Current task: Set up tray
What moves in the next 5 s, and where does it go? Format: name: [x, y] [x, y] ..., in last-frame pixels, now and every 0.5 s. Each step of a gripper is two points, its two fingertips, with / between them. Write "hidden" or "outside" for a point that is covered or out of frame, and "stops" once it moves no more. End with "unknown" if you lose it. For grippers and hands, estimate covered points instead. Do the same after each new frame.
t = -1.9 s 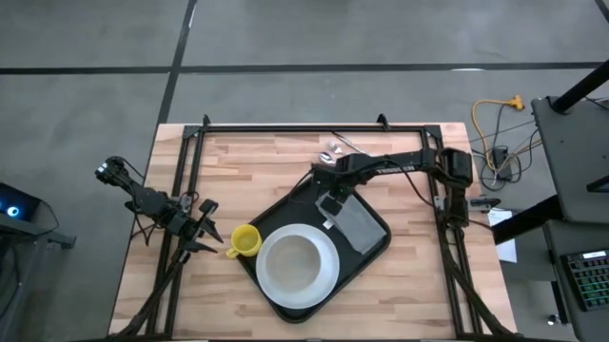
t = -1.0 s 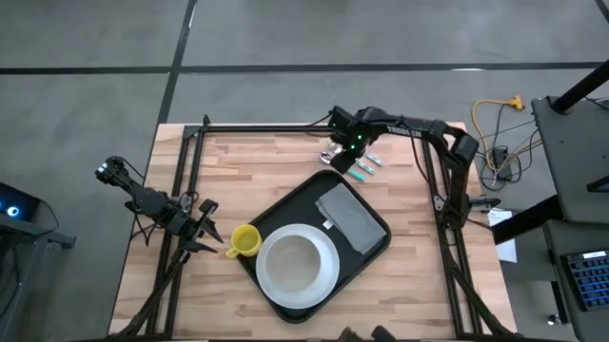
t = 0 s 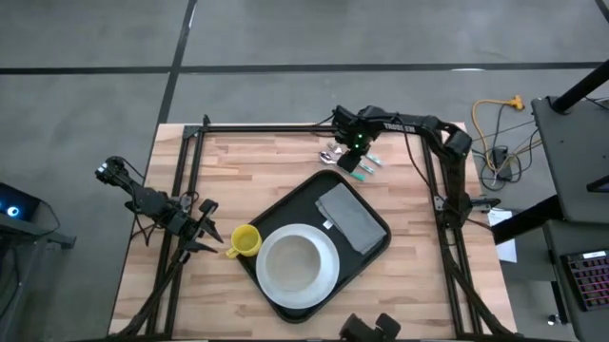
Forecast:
fork with pale blue handle: [351, 158] [351, 158] [352, 157] [355, 153] [354, 180] [353, 205] [351, 217] stops
robot's right gripper: [352, 162]/[355, 158] [353, 167]/[356, 164] [356, 164]/[356, 163] [359, 159]/[359, 159] [355, 179]/[355, 179] [356, 209]/[357, 209] [354, 223]/[354, 223] [357, 224]/[358, 224] [356, 225]/[356, 225] [356, 225]/[357, 225] [354, 226]/[360, 221]

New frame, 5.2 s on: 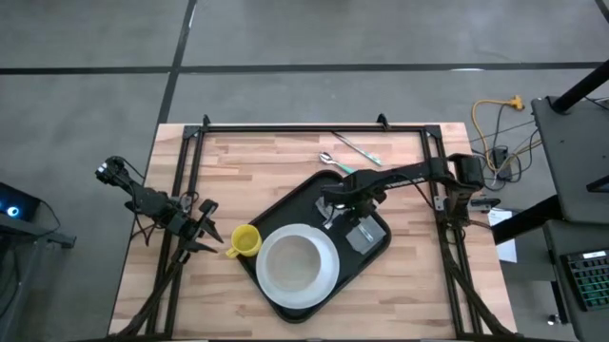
spoon with green handle: [342, 166] [342, 166] [342, 166] [342, 166] [342, 166] [341, 167] [343, 163] [343, 191] [346, 217] [344, 225] [344, 226]
robot's right gripper: [356, 222]/[361, 217] [350, 191]/[355, 185] [351, 176]/[354, 171] [352, 180]/[354, 176] [352, 178]/[354, 174] [351, 178]/[353, 175] [353, 175]/[354, 173] [351, 201]/[353, 200] [352, 232]/[354, 230] [353, 239]/[355, 238] [352, 243]/[356, 241]

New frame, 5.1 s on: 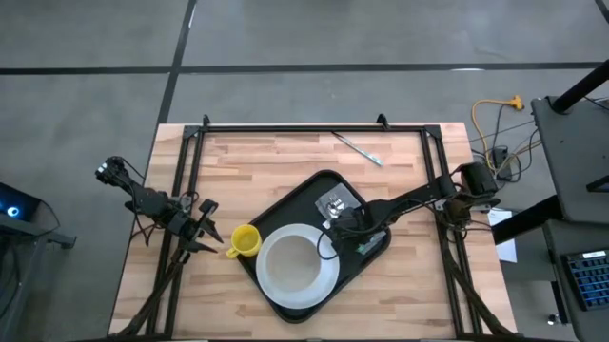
knife with pale blue handle: [358, 149] [358, 149] [358, 149] [358, 149] [357, 150] [357, 150] [357, 150] [357, 152] [354, 166] [355, 190] [357, 204]
robot's right gripper: [352, 244]/[357, 240] [353, 242]/[359, 238] [361, 213]/[367, 207] [371, 173]/[376, 168] [369, 162]/[375, 156] [370, 166]/[376, 159] [369, 164]/[373, 159] [373, 167]/[374, 166] [364, 178]/[365, 177] [363, 204]/[364, 203] [369, 223]/[370, 222]

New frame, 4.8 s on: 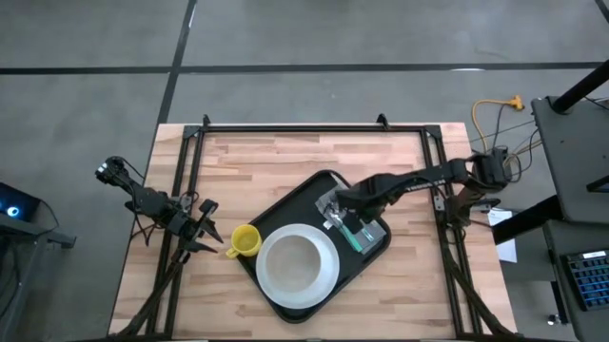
robot's right gripper: [366, 216]/[367, 216] [369, 227]/[370, 226] [371, 229]/[372, 229] [370, 229]/[371, 229] [372, 225]/[373, 224] [371, 225]/[372, 224] [370, 226]/[372, 225] [369, 226]/[373, 223] [368, 227]/[374, 222] [366, 222]/[372, 217] [362, 218]/[368, 214]

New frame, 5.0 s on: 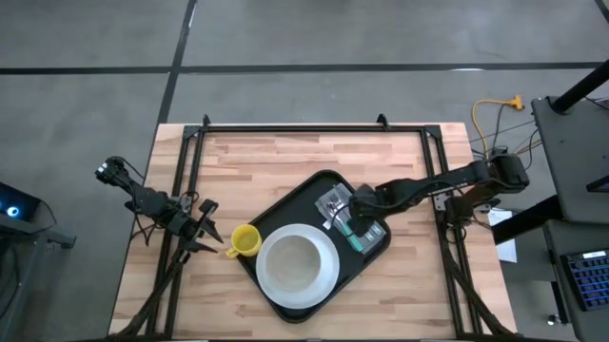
robot's right gripper: [362, 218]/[368, 214] [331, 229]/[330, 221] [354, 214]/[353, 205] [375, 205]/[375, 196] [392, 201]/[391, 192] [392, 200]/[392, 192] [386, 207]/[385, 199] [383, 211]/[383, 204] stops

